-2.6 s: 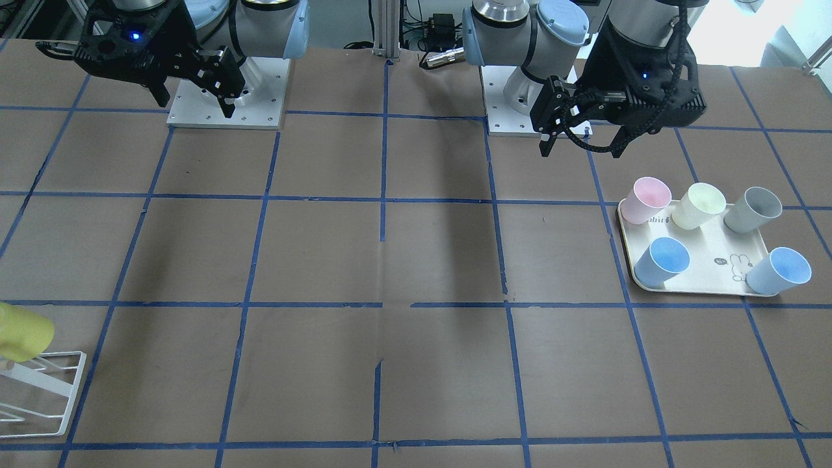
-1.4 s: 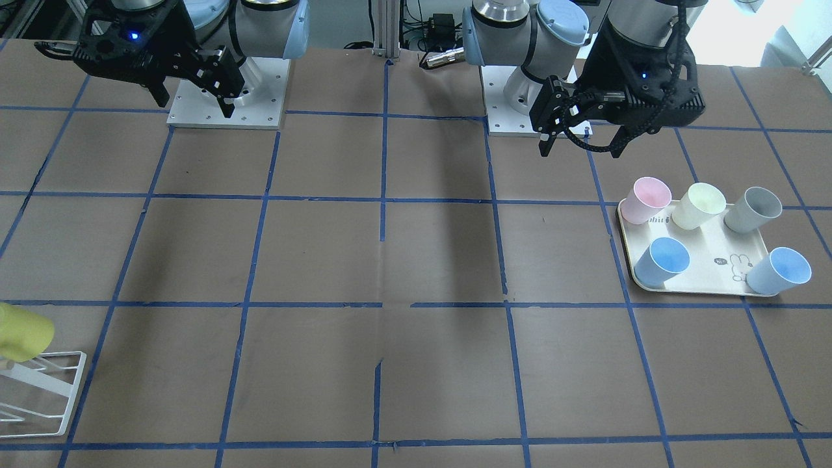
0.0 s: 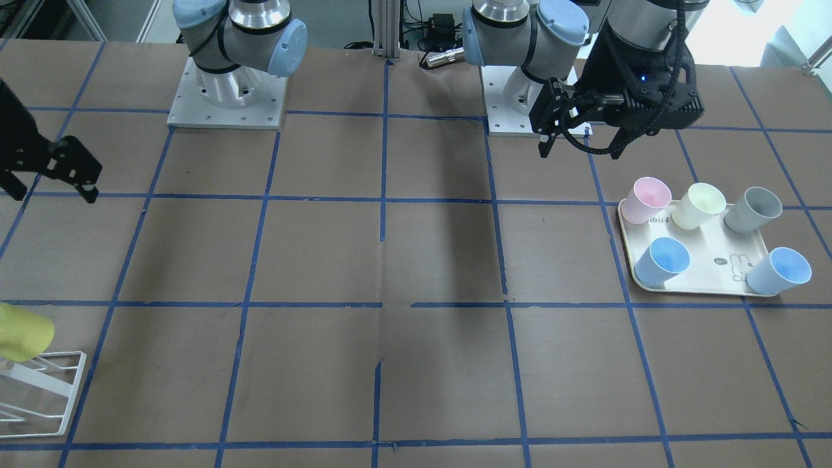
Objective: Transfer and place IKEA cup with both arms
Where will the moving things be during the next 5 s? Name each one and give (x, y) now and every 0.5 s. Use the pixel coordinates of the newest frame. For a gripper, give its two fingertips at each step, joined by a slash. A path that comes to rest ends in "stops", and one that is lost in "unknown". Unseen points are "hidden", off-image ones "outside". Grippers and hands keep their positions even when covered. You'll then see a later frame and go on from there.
yellow cup: (18, 331) (18, 331) (18, 331) (18, 331) (18, 331) (18, 331) (18, 333) (17, 334) (6, 330) (8, 296) (64, 271)
robot's right gripper: (92, 199)/(25, 196) (42, 254)/outside (15, 293)/outside (23, 305)/outside (28, 312)/outside (33, 317)/outside (36, 319)/outside (26, 321)/outside (8, 314)/outside outside (11, 252)/outside

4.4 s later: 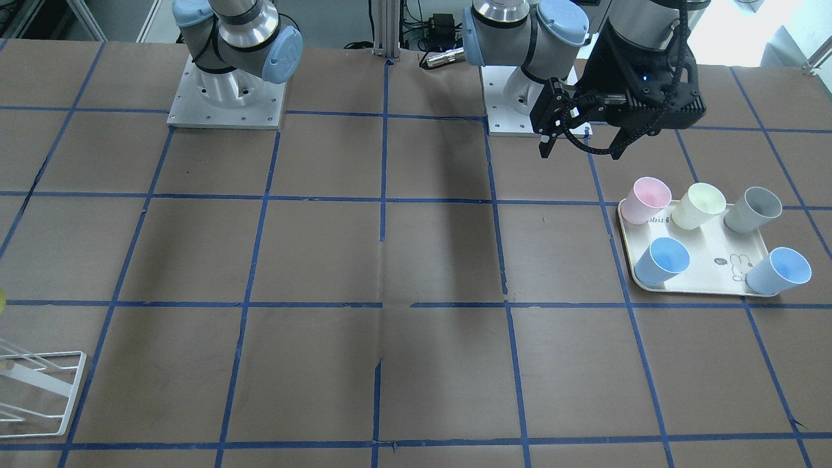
yellow cup: (0, 299) (56, 275) (141, 245) (299, 200) (389, 157) (400, 142) (412, 126) (416, 128) (419, 131) stops
robot's left gripper: (609, 156)/(545, 154) (609, 155)/(545, 154) (603, 145)/(543, 136) (582, 144)/(542, 119) (527, 168)/(512, 138) (479, 176)/(481, 147) (452, 171)/(457, 142) (434, 161)/(440, 127) (419, 153)/(424, 116) (437, 164)/(445, 130) (432, 162)/(439, 131)
robot's right gripper: outside outside (146, 241)/(97, 240) (309, 189)/(268, 193) (388, 143)/(358, 157) (398, 121)/(387, 137) (400, 114)/(395, 130) (403, 125)/(398, 138) stops

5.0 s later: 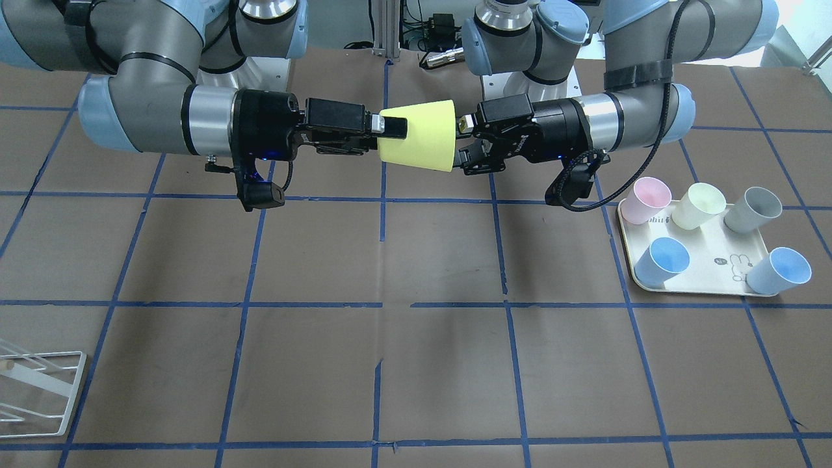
yellow cup: (417, 135) (417, 136) (417, 134) (418, 128) (418, 123) (451, 141) (528, 191) (625, 203) (697, 217) (709, 233) (720, 249)
robot's left gripper: (432, 162)/(439, 131) (426, 153)/(428, 139) (425, 141)/(426, 139) (425, 137)/(425, 135) (427, 136)/(427, 134) (461, 155)/(461, 153) (550, 192)/(549, 192) (658, 204)/(656, 204) (748, 216)/(746, 216) (772, 247)/(770, 247) (754, 260)/(752, 260)
robot's right gripper: (406, 127)/(401, 139) (406, 130)/(401, 141) (406, 131)/(401, 142) (389, 135)/(386, 146) (291, 181)/(307, 183) (243, 199)/(240, 191) (213, 171)/(192, 158) (214, 151)/(171, 132) (228, 140)/(172, 130) (227, 140)/(170, 131) (236, 134)/(178, 127)

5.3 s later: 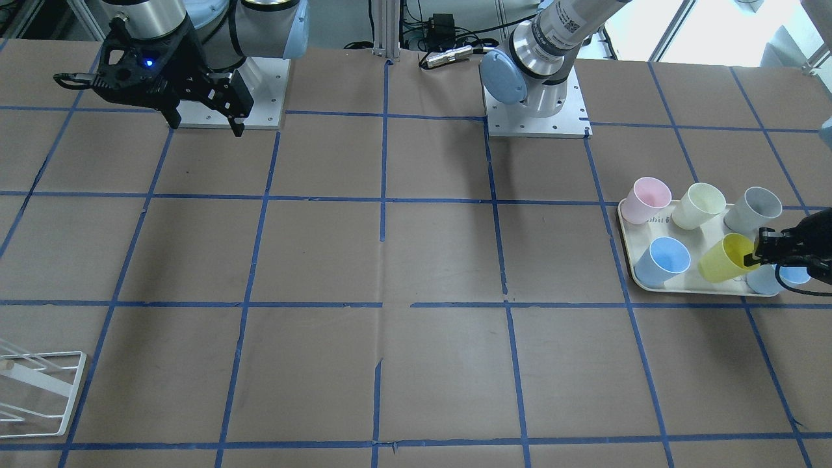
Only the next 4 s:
robot's left gripper: (747, 262)/(746, 262) (738, 264)/(737, 263) (735, 265)/(733, 264) (733, 265)/(731, 264) (742, 267)/(729, 262) (774, 261)/(732, 246) (700, 221)/(646, 212) (595, 161)/(536, 157) (587, 157)/(525, 155)

